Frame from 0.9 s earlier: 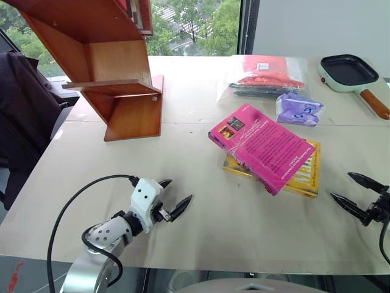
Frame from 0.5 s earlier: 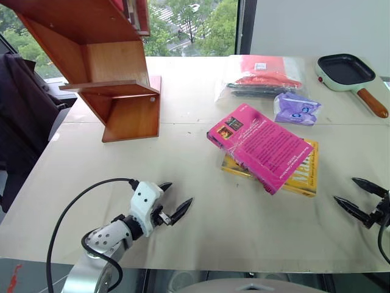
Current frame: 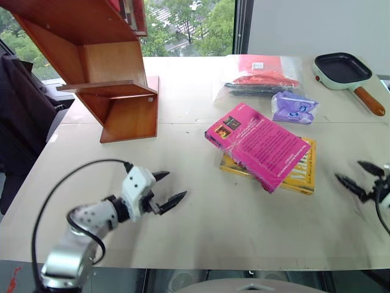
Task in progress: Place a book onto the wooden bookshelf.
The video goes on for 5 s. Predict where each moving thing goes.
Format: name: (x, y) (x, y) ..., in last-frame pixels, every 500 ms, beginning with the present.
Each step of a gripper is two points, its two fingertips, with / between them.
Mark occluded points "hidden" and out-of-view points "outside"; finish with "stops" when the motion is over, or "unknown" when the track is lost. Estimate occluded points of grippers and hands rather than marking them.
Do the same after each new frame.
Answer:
pink paperback book: (257, 146) (257, 147) (253, 150) (247, 153) (241, 154) (245, 153) (247, 153) (247, 153) (232, 105) (202, 29) (155, 47)
left gripper: (170, 172)/(187, 191) (172, 139)/(183, 166) (172, 141)/(183, 168) (172, 143)/(182, 170) (172, 145)/(184, 170) (203, 148)/(199, 154) (226, 150)/(222, 159) (228, 149)/(224, 156) (214, 115)/(211, 123) (182, 49)/(183, 56) (135, 42)/(141, 58)
right gripper: (357, 161)/(335, 174) (317, 126)/(312, 129) (295, 141)/(292, 144) (279, 150)/(277, 154) (271, 151)/(269, 155) (312, 153)/(304, 165) (331, 176)/(319, 204) (331, 173)/(317, 203) (328, 145)/(316, 175) (311, 106)/(310, 129) (283, 93)/(290, 113)

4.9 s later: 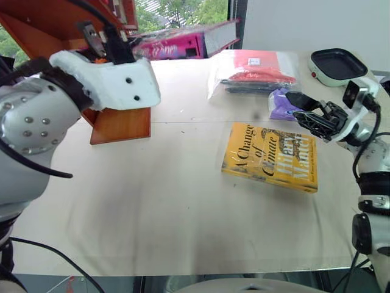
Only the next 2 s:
pink paperback book: (163, 44) (120, 61) (92, 72) stops
left gripper: (142, 38)/(148, 55) (107, 56)/(112, 71) (71, 60)/(89, 85) (43, 48)/(83, 93) (40, 50)/(83, 98)
right gripper: (285, 94)/(292, 113) (275, 91)/(280, 113) (270, 87)/(273, 112) (277, 87)/(278, 111) (286, 96)/(285, 115)

